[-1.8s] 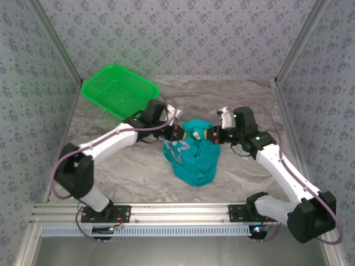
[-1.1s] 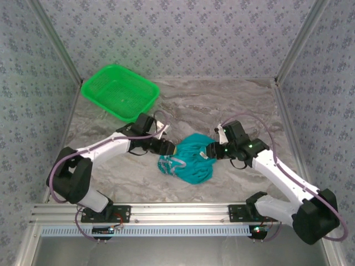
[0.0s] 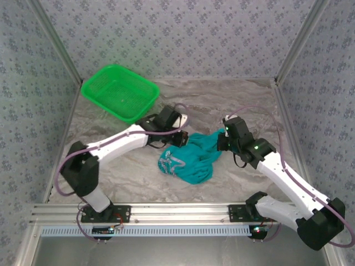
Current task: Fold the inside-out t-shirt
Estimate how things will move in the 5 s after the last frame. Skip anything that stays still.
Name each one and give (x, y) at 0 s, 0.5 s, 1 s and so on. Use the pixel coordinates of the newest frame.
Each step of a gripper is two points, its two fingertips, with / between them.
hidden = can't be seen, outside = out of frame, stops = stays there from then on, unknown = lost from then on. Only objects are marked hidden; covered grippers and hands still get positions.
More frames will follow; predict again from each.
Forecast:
teal t-shirt: (192, 157) (197, 139) (200, 124) (202, 112) (204, 103) (201, 110) (201, 100) (201, 101) (198, 122) (198, 122) (196, 127)
robot's left gripper: (186, 141)/(186, 141) (176, 110)/(176, 111) (169, 92)/(169, 93) (177, 70)/(177, 71) (172, 90)/(172, 91) (169, 60)/(169, 60) (173, 47)/(173, 47) (166, 137)/(172, 142) (160, 143)/(170, 149) (178, 153)/(189, 160) (178, 158)/(178, 158)
robot's right gripper: (221, 138)/(221, 138) (231, 107)/(231, 107) (235, 82)/(236, 82) (226, 70)/(226, 70) (254, 87)/(254, 87) (245, 57)/(245, 57) (238, 43)/(239, 43) (223, 134)/(226, 134) (218, 152)/(225, 152) (216, 156)/(225, 156) (223, 160)/(223, 160)

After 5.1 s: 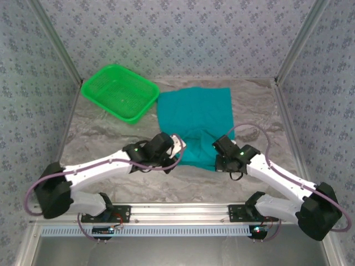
teal t-shirt: (196, 128) (195, 134) (195, 136) (195, 136) (197, 138) (197, 143) stops
robot's left gripper: (177, 160)/(177, 160) (170, 158)/(178, 164) (176, 146)/(185, 151) (192, 134)/(199, 143) (197, 140)/(197, 140) (194, 147)/(194, 147) (194, 144)/(194, 144) (194, 145)/(194, 145) (178, 142)/(181, 142) (172, 143)/(177, 145) (161, 146)/(167, 148)
robot's right gripper: (223, 165)/(223, 165) (204, 149)/(212, 149) (204, 144)/(205, 144) (213, 140)/(214, 140) (221, 142)/(222, 142) (217, 142)/(222, 142) (195, 156)/(201, 154) (194, 148)/(198, 146) (201, 152)/(201, 152) (206, 158)/(209, 157) (193, 150)/(200, 148)

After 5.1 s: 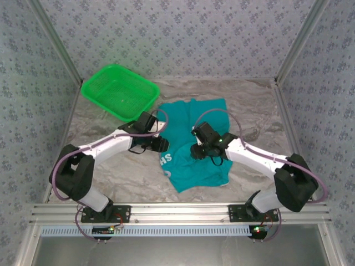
robot's left gripper: (161, 146)/(167, 148) (166, 146)/(171, 149) (180, 151)/(182, 152) (173, 143)/(175, 144) (185, 150)/(189, 155) (196, 149)/(197, 150) (187, 144)/(187, 144) (191, 152)/(193, 153) (188, 151)/(190, 152) (190, 140)/(194, 144) (193, 155)/(193, 155)
robot's right gripper: (194, 152)/(201, 150) (199, 152)/(199, 151) (201, 145)/(201, 145) (197, 152)/(197, 152) (198, 148)/(198, 148) (213, 145)/(215, 145) (205, 147)/(212, 147) (197, 139)/(203, 139) (199, 140)/(199, 140) (194, 139)/(195, 139) (203, 147)/(204, 147)

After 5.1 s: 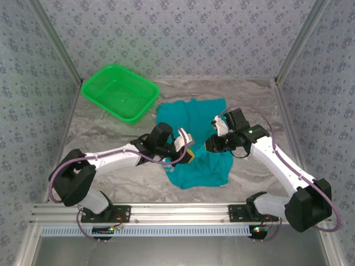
robot's left gripper: (194, 157)/(194, 157) (189, 160)/(189, 161) (184, 157)/(184, 158) (188, 158)/(188, 159) (184, 157)/(185, 157) (187, 154)/(191, 159) (191, 159)/(196, 165) (189, 151)/(192, 155) (193, 151)/(198, 155) (189, 145)/(189, 146) (176, 150)/(177, 150)
robot's right gripper: (205, 148)/(207, 148) (210, 155)/(215, 154) (201, 166)/(209, 164) (202, 156)/(202, 156) (218, 154)/(221, 154) (208, 156)/(214, 155) (205, 156)/(213, 155) (208, 154)/(216, 154) (208, 154)/(209, 154) (204, 156)/(205, 156) (193, 168)/(195, 165)

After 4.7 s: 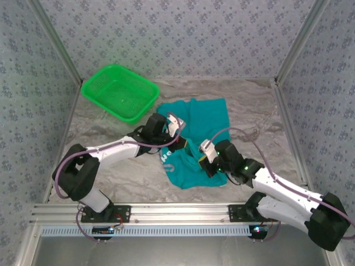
robot's left gripper: (187, 142)/(187, 142) (167, 154)/(169, 154) (158, 156)/(162, 157) (167, 154)/(168, 155) (191, 133)/(191, 133) (204, 131)/(205, 131) (195, 127)/(200, 128) (176, 154)/(182, 156) (168, 158)/(174, 160) (167, 167)/(173, 169) (162, 167)/(166, 168)
robot's right gripper: (200, 161)/(200, 161) (190, 176)/(192, 170) (180, 170)/(186, 165) (188, 172)/(189, 171) (201, 170)/(202, 170) (221, 160)/(223, 161) (219, 160)/(225, 162) (215, 154)/(220, 154) (217, 154)/(223, 155) (209, 155)/(212, 155) (220, 151)/(221, 152)

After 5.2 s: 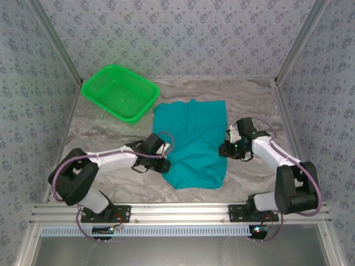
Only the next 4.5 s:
robot's left gripper: (162, 166)/(168, 168) (167, 159)/(174, 162) (194, 169)/(200, 177) (221, 178)/(222, 188) (205, 172)/(206, 174) (200, 159)/(201, 166) (192, 151)/(196, 157) (190, 142)/(195, 146) stops
robot's right gripper: (219, 154)/(224, 155) (221, 156)/(229, 160) (224, 164)/(233, 170) (243, 159)/(248, 167) (217, 178)/(223, 181) (207, 176)/(213, 177) (202, 177)/(206, 177) (193, 181)/(197, 179) (207, 178)/(207, 178) (234, 172)/(234, 172)

